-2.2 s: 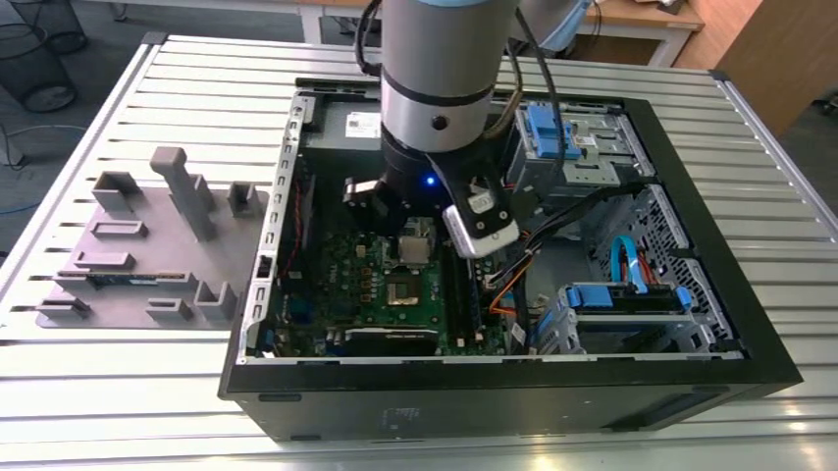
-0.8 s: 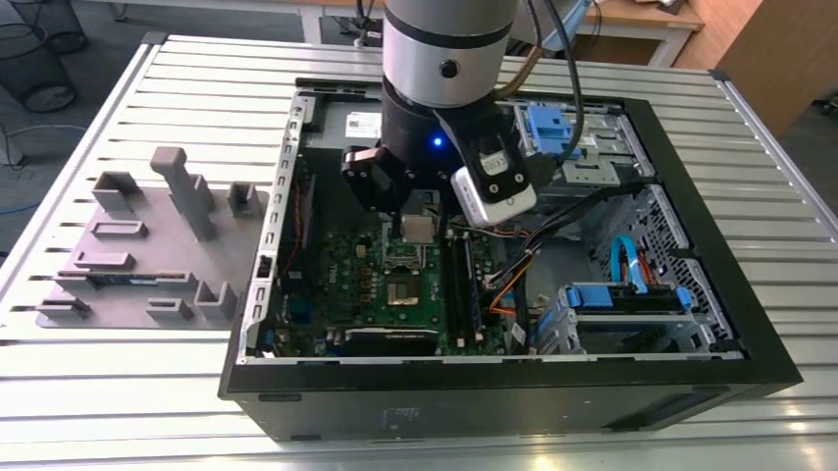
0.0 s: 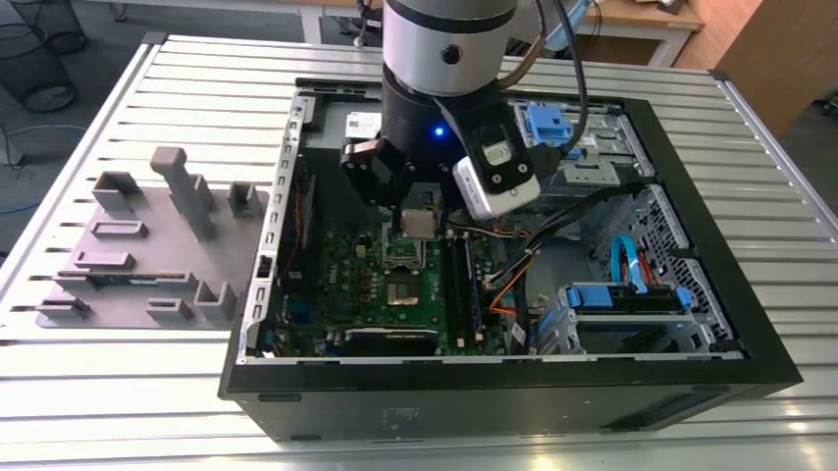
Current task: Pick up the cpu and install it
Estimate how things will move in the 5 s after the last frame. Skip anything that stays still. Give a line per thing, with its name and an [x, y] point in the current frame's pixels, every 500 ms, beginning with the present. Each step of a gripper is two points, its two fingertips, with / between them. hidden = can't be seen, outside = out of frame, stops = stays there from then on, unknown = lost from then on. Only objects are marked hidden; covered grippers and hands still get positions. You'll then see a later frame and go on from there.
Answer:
square silver CPU: [419, 224] [419, 223] [419, 223] [419, 224] [417, 229] [416, 234] [415, 239] [414, 243] stops
gripper: [440, 237]/[403, 237] [441, 232]/[403, 232] [441, 232]/[403, 232] [439, 237]/[402, 236] [438, 241]/[402, 241] [437, 247]/[402, 247] [437, 251]/[401, 251] [436, 255]/[401, 255] stops

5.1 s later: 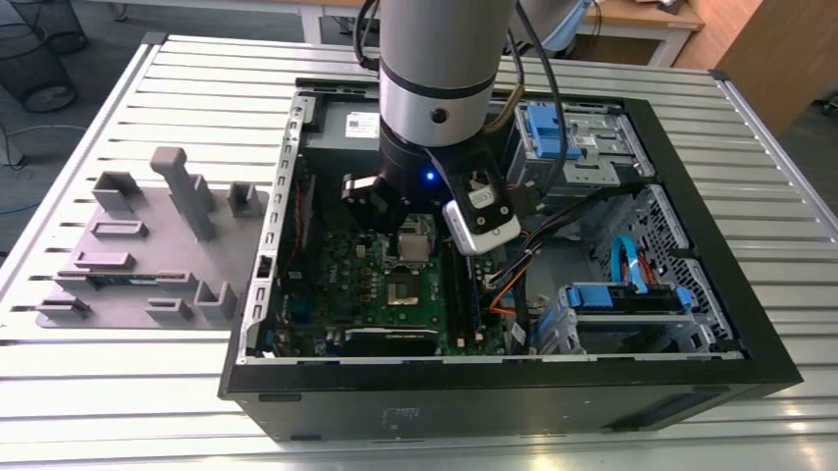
square silver CPU: [414, 247] [413, 250] [413, 252] [412, 255] [411, 259] [410, 263] [410, 266] [410, 269] stops
gripper: [436, 259]/[401, 259] [435, 260]/[401, 260] [435, 263]/[401, 263] [434, 267]/[400, 267] [433, 271]/[400, 271] [432, 275]/[399, 275] [432, 278]/[399, 278] stops

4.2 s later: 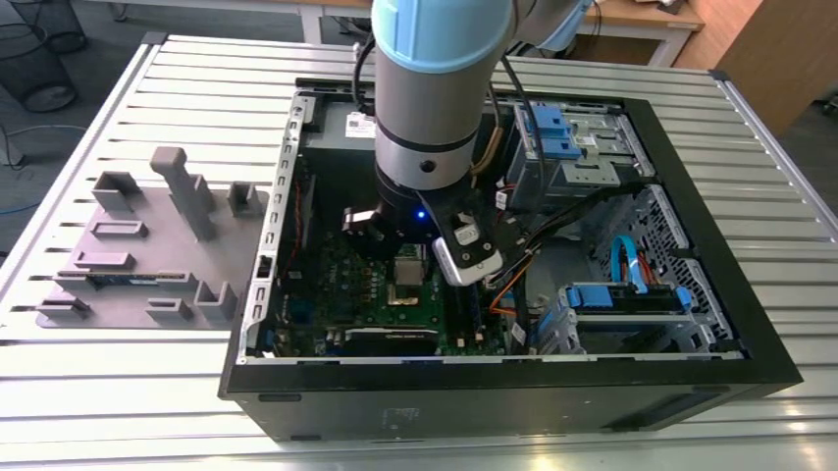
square silver CPU: [409, 272] [408, 274] [408, 276] [408, 277] [407, 279] [407, 281] [406, 283] stops
gripper: [431, 283]/[399, 284] [431, 283]/[399, 284] [431, 284]/[399, 284] [430, 287]/[398, 287] [430, 290]/[399, 290] [430, 294]/[399, 294] [429, 297]/[398, 297] stops

